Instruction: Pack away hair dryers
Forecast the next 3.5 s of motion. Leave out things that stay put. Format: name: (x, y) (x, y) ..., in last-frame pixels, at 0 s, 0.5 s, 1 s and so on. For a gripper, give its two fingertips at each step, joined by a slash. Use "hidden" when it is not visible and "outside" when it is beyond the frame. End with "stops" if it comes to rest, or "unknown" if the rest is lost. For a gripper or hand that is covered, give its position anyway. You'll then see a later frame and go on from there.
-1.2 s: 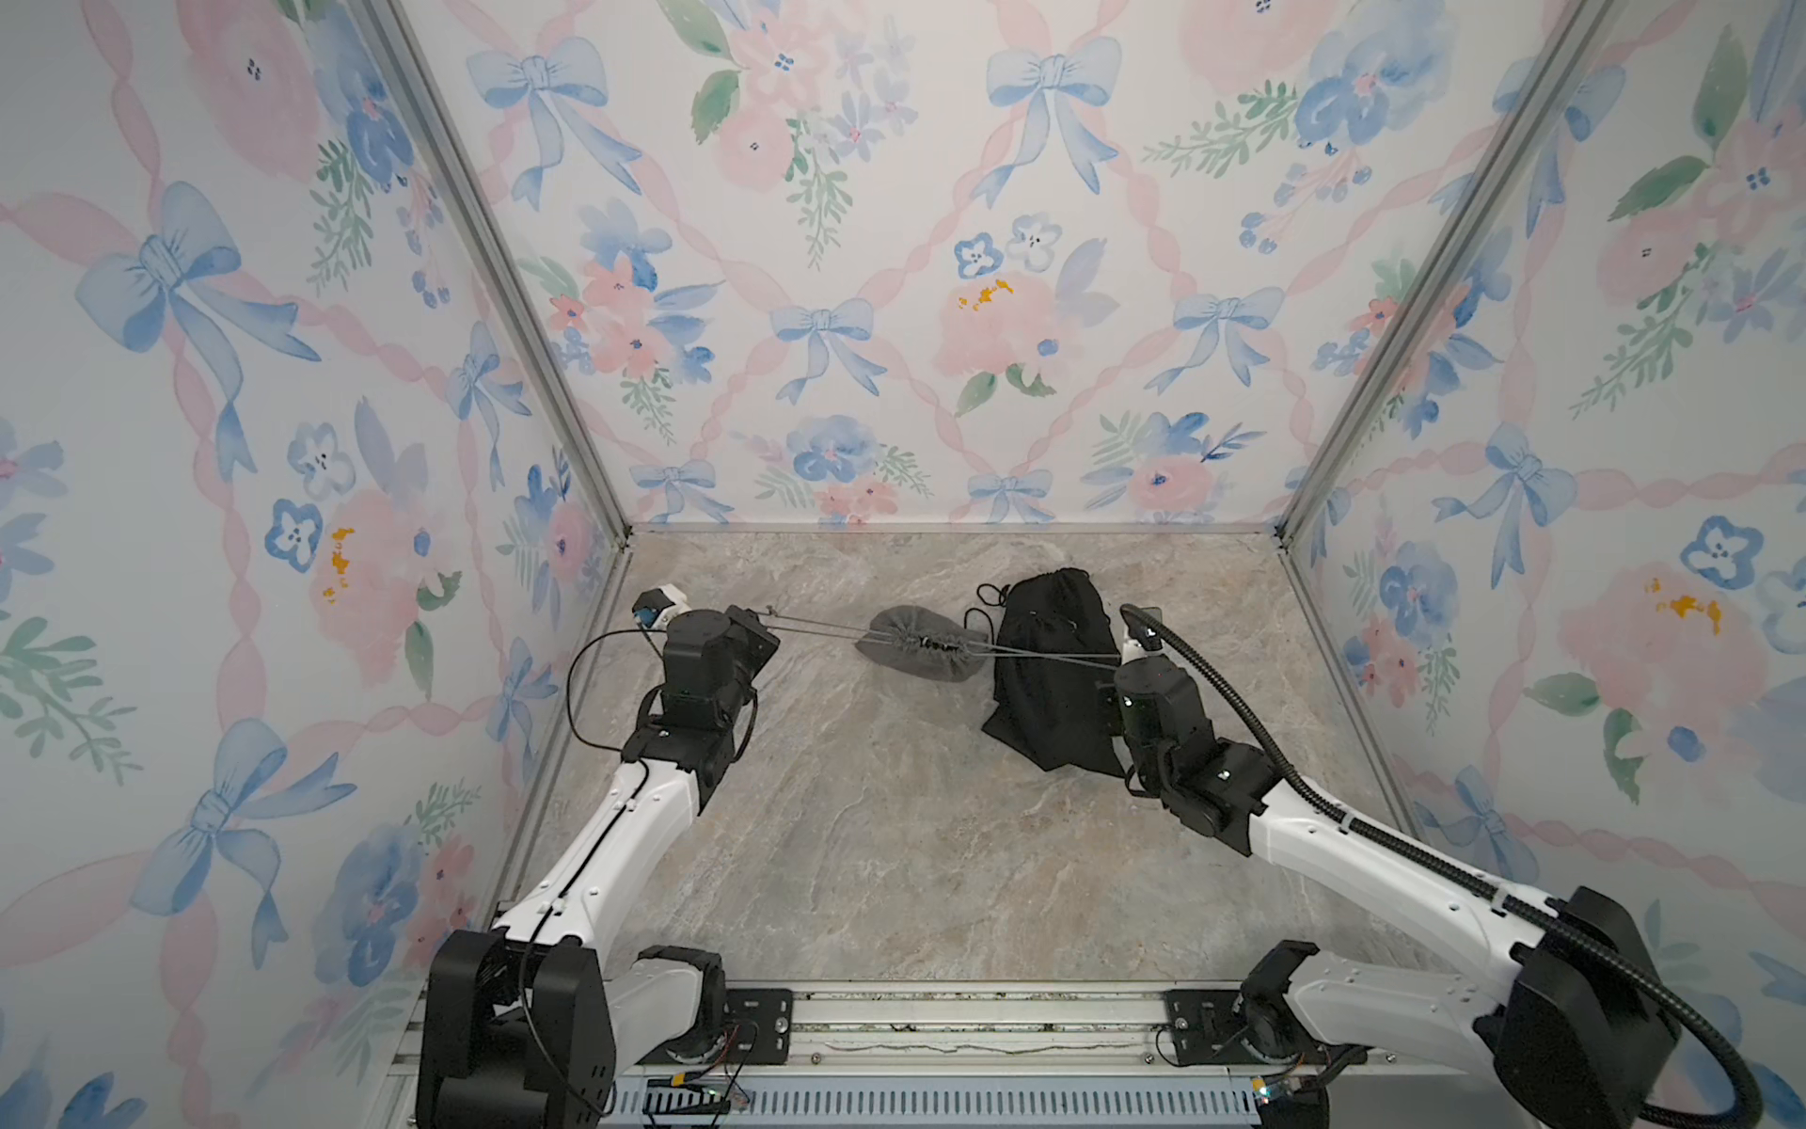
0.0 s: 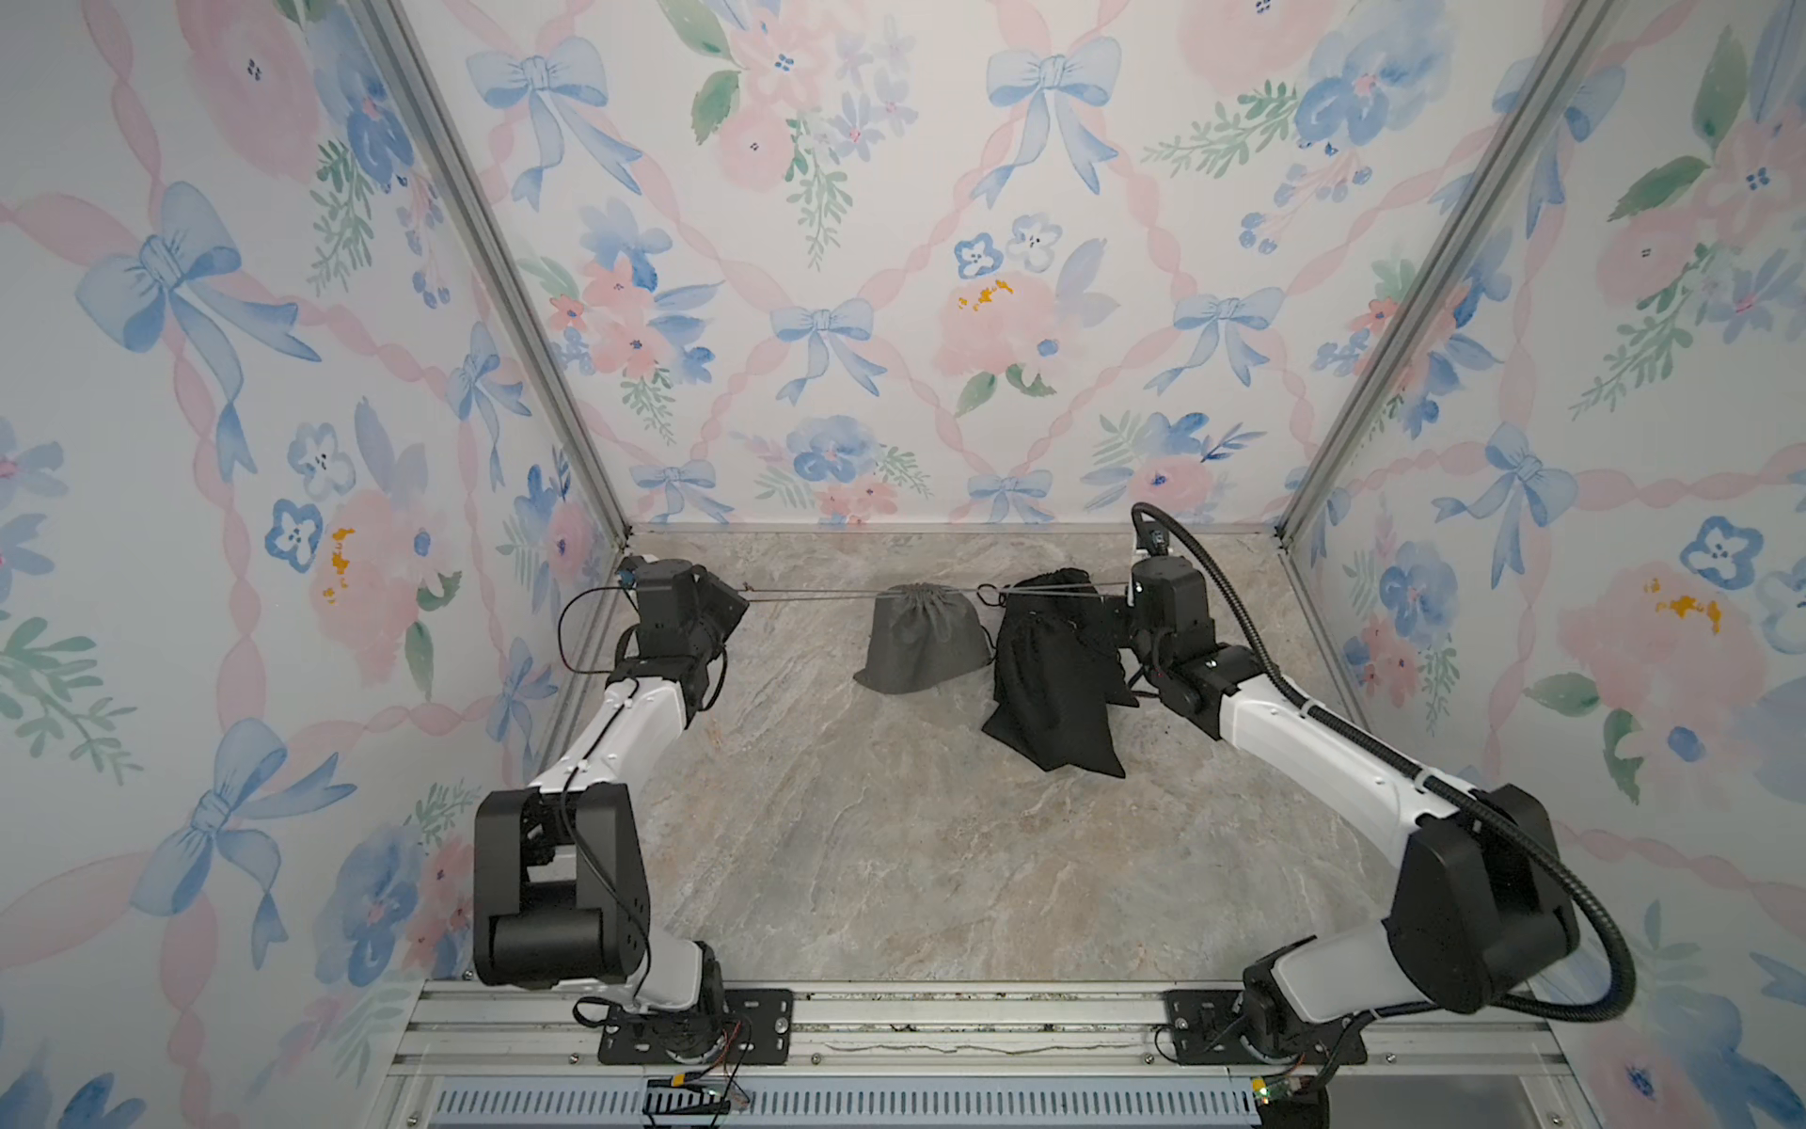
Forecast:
grey drawstring pouch: (923, 638) (920, 624) (923, 655) (917, 704) stops
robot's left gripper: (725, 594)/(726, 593) (726, 570)/(727, 569) (745, 635)/(746, 634) (777, 701)/(777, 700) (771, 680)/(805, 646) (737, 611)/(798, 592) (697, 677)/(768, 664) (683, 691)/(752, 679)
robot's right gripper: (1136, 588)/(1138, 588) (1125, 567)/(1127, 567) (1143, 650)/(1145, 650) (1123, 712)/(1124, 712) (1068, 701)/(1114, 690) (1116, 697)/(1191, 681) (1199, 736)/(1278, 745) (1178, 721)/(1251, 723)

